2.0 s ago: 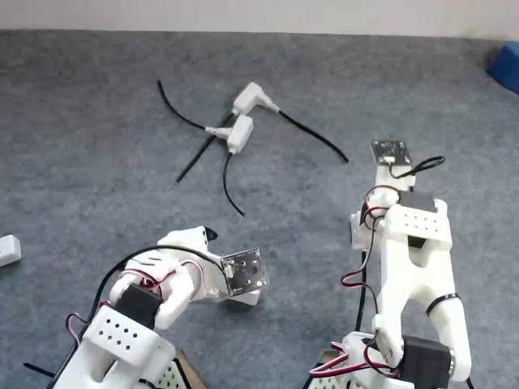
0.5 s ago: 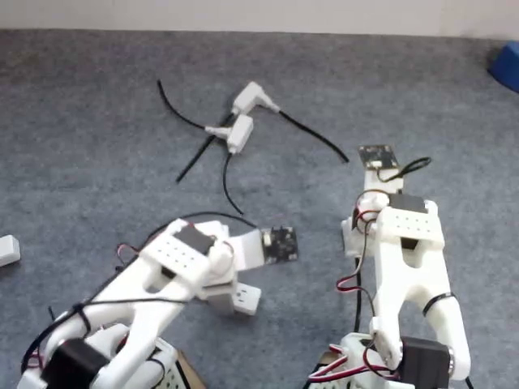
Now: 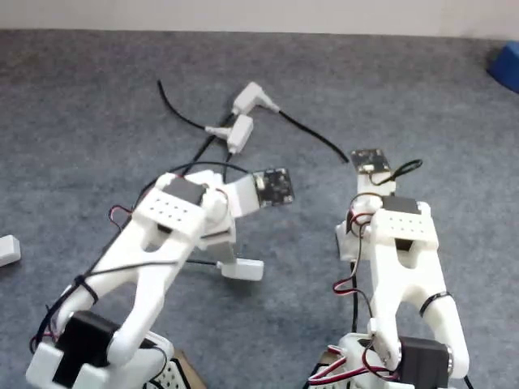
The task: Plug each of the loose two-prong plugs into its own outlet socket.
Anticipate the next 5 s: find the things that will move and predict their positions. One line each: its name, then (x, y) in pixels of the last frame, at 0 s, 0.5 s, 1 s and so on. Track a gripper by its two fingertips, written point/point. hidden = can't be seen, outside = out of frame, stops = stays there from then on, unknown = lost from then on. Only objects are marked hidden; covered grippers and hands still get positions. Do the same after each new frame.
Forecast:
white outlet socket with black cord: (238, 268) (238, 264) (238, 264) (238, 263) (238, 256) (237, 242) (237, 237) stops
white two-prong plug with black cord: (358, 220) (358, 220) (358, 220) (357, 221) (348, 219) (325, 212) (304, 197) (283, 177) (271, 171) (265, 174) (259, 178)
left gripper: (221, 259)/(229, 268) (209, 232)/(221, 247) (197, 233)/(208, 250) (211, 261)/(223, 280) (208, 243)/(223, 263) (177, 209)/(198, 231) (156, 187)/(190, 202) (142, 171)/(193, 174) (147, 161)/(206, 168) (164, 155)/(225, 176) (182, 150)/(245, 185)
right gripper: (353, 220)/(366, 220) (351, 220)/(364, 220) (351, 220)/(364, 220) (351, 221)/(364, 221) (341, 219)/(354, 218) (319, 214)/(332, 211) (298, 200)/(310, 196) (277, 181)/(289, 176) (265, 176)/(277, 170) (260, 181)/(272, 174) (254, 185)/(267, 178)

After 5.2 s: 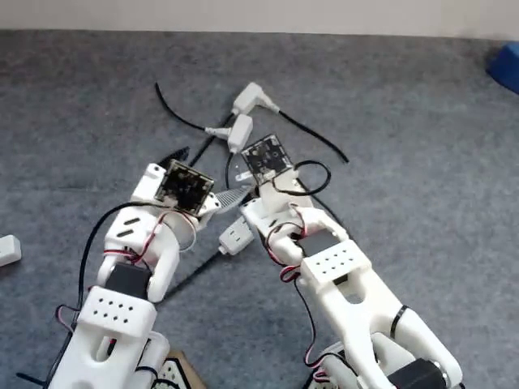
white two-prong plug with black cord: (256, 179) (258, 180) (251, 192) (247, 198) (247, 194) (244, 200) (250, 195) (249, 185) (237, 192) (238, 200) (240, 208)
left gripper: (189, 148)/(252, 188) (190, 146)/(255, 183) (179, 142)/(244, 175) (171, 141)/(236, 172) (171, 142)/(236, 172) (176, 144)/(239, 174) (163, 149)/(226, 174) (132, 164)/(199, 177) (130, 190)/(197, 201) (130, 191)/(196, 203) (128, 196)/(194, 208)
right gripper: (252, 187)/(264, 180) (243, 195)/(266, 181) (242, 203)/(260, 192) (244, 205)/(258, 198) (245, 203)/(259, 196) (241, 206)/(255, 199) (246, 200)/(260, 193) (245, 191)/(258, 183) (234, 200)/(243, 190) (237, 207)/(242, 195) (243, 214)/(241, 201)

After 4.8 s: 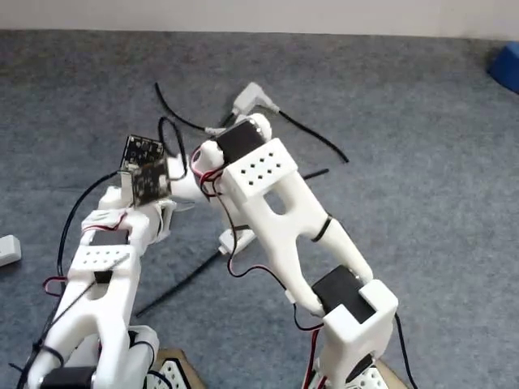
white outlet socket with black cord: (237, 237) (237, 237) (237, 238) (237, 238) (237, 238) (237, 238) (237, 238) (237, 238) (235, 240) (232, 242) (229, 244)
white two-prong plug with black cord: (239, 203) (241, 217) (240, 226) (240, 226) (239, 227) (239, 227) (238, 227) (239, 227) (240, 228) (240, 231) (240, 234)
left gripper: (130, 193)/(195, 205) (126, 202)/(191, 213) stops
right gripper: (241, 210)/(242, 197) (247, 220)/(239, 208) (246, 227)/(239, 216) (245, 227)/(239, 216) (245, 228)/(239, 217) (244, 229)/(238, 217) (244, 229)/(238, 218) (245, 228)/(239, 217) (246, 231)/(240, 216) (245, 236)/(241, 214) (245, 241)/(241, 213)

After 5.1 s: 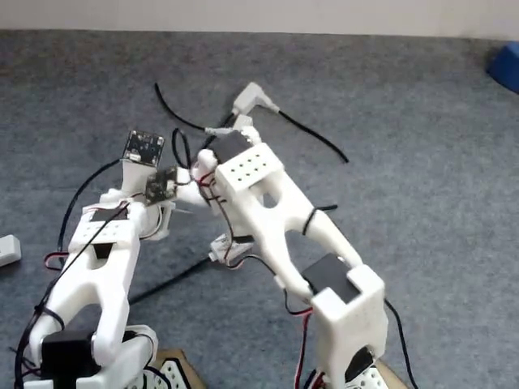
white two-prong plug with black cord: (240, 234) (240, 234) (240, 234) (240, 234) (240, 234) (240, 234) (247, 248) (255, 266) (259, 276) stops
left gripper: (127, 201)/(192, 213) (127, 201)/(191, 213) (126, 201)/(190, 213) (126, 201)/(189, 213) (126, 201)/(189, 213) (126, 201)/(189, 213) (126, 205)/(188, 218) (126, 211)/(188, 223) stops
right gripper: (245, 241)/(242, 212) (246, 245)/(240, 215) (247, 249)/(239, 217) (247, 267)/(235, 233) (254, 264)/(245, 232) (259, 260)/(250, 229) (262, 266)/(253, 236) (265, 274)/(257, 244) (267, 281)/(259, 252) (266, 285)/(259, 257) (263, 284)/(257, 263)

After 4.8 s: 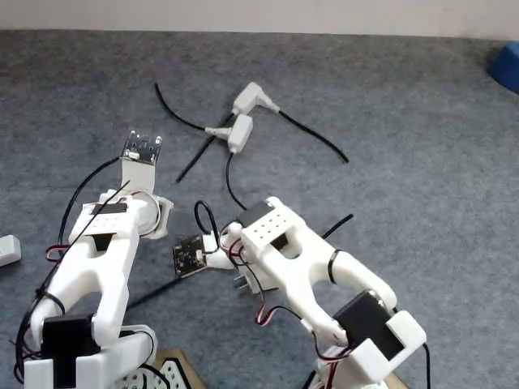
white two-prong plug with black cord: (258, 276) (253, 276) (261, 232) (247, 186) (236, 201) (237, 223) (228, 230) (219, 237) (223, 235) (230, 231) (238, 221)
left gripper: (126, 214)/(187, 227) (126, 214)/(187, 227) (127, 184)/(190, 199) (132, 177)/(200, 198) (130, 184)/(200, 213) (134, 185)/(202, 215) (138, 191)/(205, 221) (143, 197)/(208, 227) (140, 212)/(206, 235) (136, 228)/(204, 243) (133, 238)/(200, 248)
right gripper: (264, 285)/(257, 259) (260, 282)/(256, 268) (263, 239)/(268, 227) (245, 195)/(255, 185) (232, 210)/(244, 201) (234, 231)/(245, 221) (225, 238)/(236, 228) (217, 245)/(227, 234) (222, 243)/(230, 231) (231, 238)/(235, 226) (242, 228)/(241, 214)

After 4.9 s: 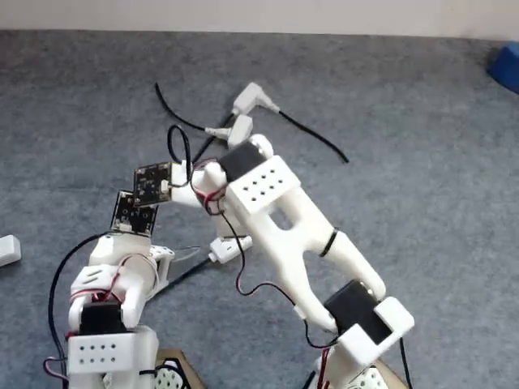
white two-prong plug with black cord: (237, 220) (243, 224) (250, 221) (249, 223) (247, 224) (246, 228) (244, 231) (242, 232) (238, 231) stops
left gripper: (133, 238)/(201, 248) (132, 237)/(198, 250) (112, 237)/(178, 233) (87, 231)/(151, 215) (62, 224)/(123, 197) (62, 224)/(123, 197) (62, 224)/(123, 196) (62, 224)/(124, 196) (62, 224)/(124, 196) (64, 222)/(126, 194) (74, 219)/(137, 201)
right gripper: (240, 228)/(240, 214) (247, 230)/(243, 216) (254, 227)/(248, 214) (253, 227)/(247, 214) (252, 227)/(247, 215) (251, 229)/(245, 217) (248, 231)/(243, 219) (244, 232)/(239, 220) (240, 232)/(236, 220) stops

